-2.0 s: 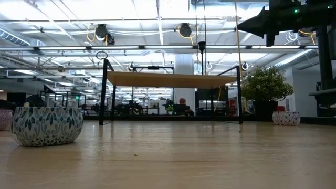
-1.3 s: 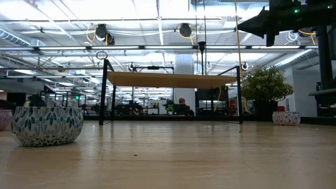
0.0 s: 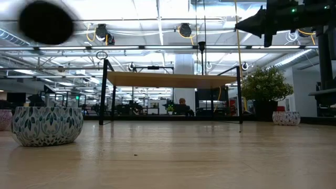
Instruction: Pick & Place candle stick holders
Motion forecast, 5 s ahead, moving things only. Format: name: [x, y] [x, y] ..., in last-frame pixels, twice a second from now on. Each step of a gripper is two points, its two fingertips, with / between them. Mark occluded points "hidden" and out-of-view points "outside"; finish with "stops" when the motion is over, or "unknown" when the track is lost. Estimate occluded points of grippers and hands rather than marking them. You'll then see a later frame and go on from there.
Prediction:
black candlestick holder: [44, 18] [140, 15] [172, 21] [181, 31] [196, 26] [203, 23] [202, 23] [206, 20] [204, 21] [204, 31] [204, 40]
robot's left gripper: outside outside outside [164, 9]/[164, 8] [175, 6]/[175, 5] [182, 0]/outside [181, 1]/[181, 0] [180, 5]/outside [174, 4]/outside [144, 1]/outside [129, 15]/[133, 6]
robot's right gripper: [237, 26]/[237, 26] [223, 1]/[222, 2] outside/[191, 2] [181, 11]/[180, 18] [183, 16]/[183, 25] [184, 19]/[184, 25] [183, 20]/[183, 21] [183, 18]/[183, 18] [184, 20]/[184, 20] [182, 20]/[182, 20] [192, 37]/[192, 37]

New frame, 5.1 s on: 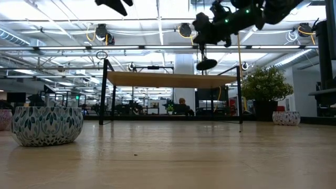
black candlestick holder: [204, 42] [209, 50] [212, 52] [214, 53] stops
robot's left gripper: [127, 16]/[132, 6] [114, 20]/[119, 8] [112, 22]/[117, 11] [112, 22]/[117, 11] [112, 22]/[117, 11] [112, 22]/[117, 11] [112, 22]/[117, 11] [118, 20]/[123, 8] [130, 22]/[132, 6] [129, 32]/[132, 17] [108, 31]/[108, 15]
robot's right gripper: [196, 42]/[196, 42] [204, 49]/[204, 49] [207, 51]/[207, 51] [210, 52]/[211, 52] [209, 51]/[212, 52] [205, 47]/[214, 49] [215, 38]/[223, 41] [235, 5]/[235, 13] outside outside outside

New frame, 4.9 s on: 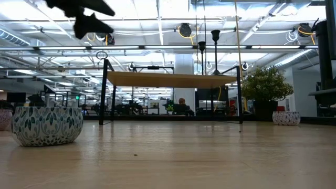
robot's left gripper: [114, 31]/[114, 15] [95, 31]/[92, 14] [94, 31]/[91, 14] [94, 30]/[91, 14] [94, 30]/[91, 14] [94, 30]/[91, 13] [96, 25]/[94, 5] [125, 7]/outside outside outside [201, 11]/outside
robot's right gripper: outside outside outside outside outside outside outside outside outside outside/[238, 1] outside

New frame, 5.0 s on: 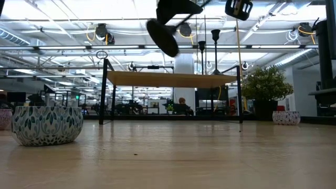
black candlestick holder: [184, 22] [174, 15] [174, 16] [174, 18] [171, 19] [170, 19] [182, 21] [192, 24] [193, 37] [194, 47] [194, 49]
robot's left gripper: [201, 11]/outside [201, 16]/outside [207, 19]/outside [210, 8]/outside outside [199, 18]/[199, 18] [209, 11]/[209, 11] [198, 8]/[198, 8] [199, 27]/[199, 27] [200, 38]/[200, 38] [201, 40]/[201, 40]
robot's right gripper: outside outside outside outside outside outside outside/[258, 1] [271, 4]/[271, 4] [279, 7]/[279, 8] [278, 12]/[278, 12] [278, 12]/[278, 12]

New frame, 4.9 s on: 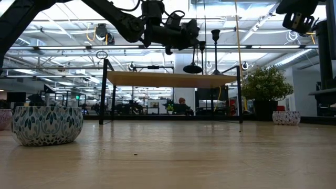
black candlestick holder: [194, 48] [195, 52] [196, 54] stops
robot's left gripper: [200, 39]/[200, 39] [201, 44]/[201, 44] [202, 47]/[202, 47] [202, 54]/[203, 53] [204, 54]/[205, 54] [196, 59]/[203, 56] [180, 57]/[188, 54] [156, 45]/[162, 40] [135, 43]/[141, 37] [114, 43]/[119, 34] [109, 45]/[114, 36]
robot's right gripper: [278, 12]/[278, 12] [278, 12]/[278, 12] [278, 12]/[278, 12] [282, 18]/[282, 18] [282, 18]/[282, 18] [282, 17]/[282, 17] [281, 17]/[281, 17] [270, 17]/[270, 17] [255, 33]/[255, 35] [257, 47]/[259, 56] [261, 50]/[264, 58]

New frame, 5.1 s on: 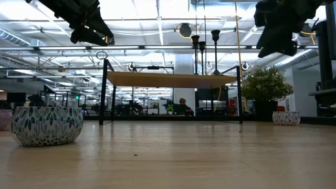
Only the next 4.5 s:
robot's right gripper: [257, 48]/[260, 56] [237, 11]/[236, 21] [247, 14]/[249, 20] [275, 39]/[279, 42] [287, 55]/[292, 57] [291, 62]/[298, 62] [303, 72]/[307, 69] [292, 73]/[297, 72] [283, 75]/[299, 73] [282, 83]/[295, 79]

